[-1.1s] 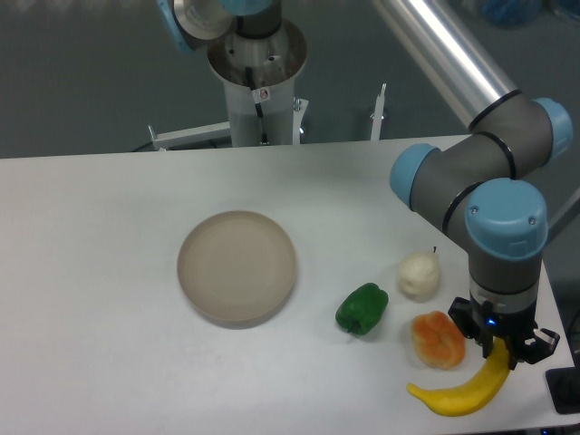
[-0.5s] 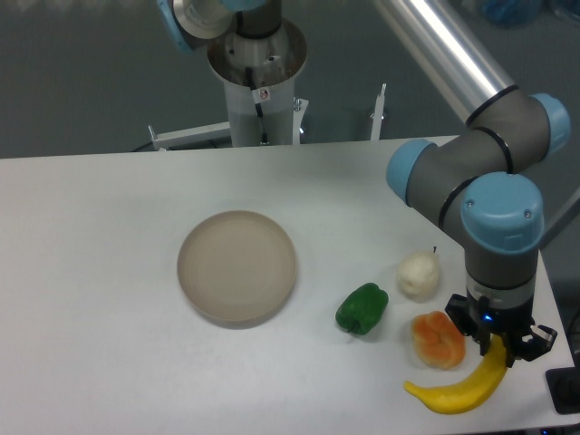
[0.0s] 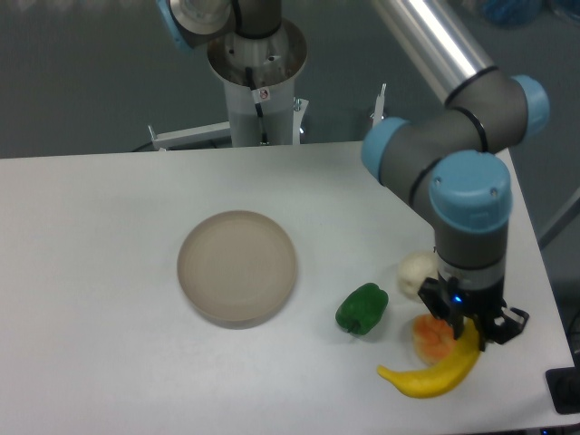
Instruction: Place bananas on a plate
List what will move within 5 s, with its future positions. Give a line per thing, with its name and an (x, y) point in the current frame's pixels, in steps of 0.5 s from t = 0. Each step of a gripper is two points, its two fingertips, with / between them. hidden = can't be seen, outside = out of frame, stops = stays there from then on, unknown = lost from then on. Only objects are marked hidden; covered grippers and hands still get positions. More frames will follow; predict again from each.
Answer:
yellow banana: (440, 369) (388, 315) (316, 295) (287, 285) (257, 275) (238, 271) (234, 275) (234, 276) (237, 273) stops
gripper: (478, 346)/(464, 340) (427, 287)/(413, 281) (350, 268)/(339, 265) (303, 247)/(293, 243) (274, 248)/(264, 245) (268, 247)/(257, 243) (261, 252)/(250, 248) (262, 256)/(246, 251) (265, 257)/(244, 250) (300, 267)/(253, 255) (381, 284)/(327, 273)

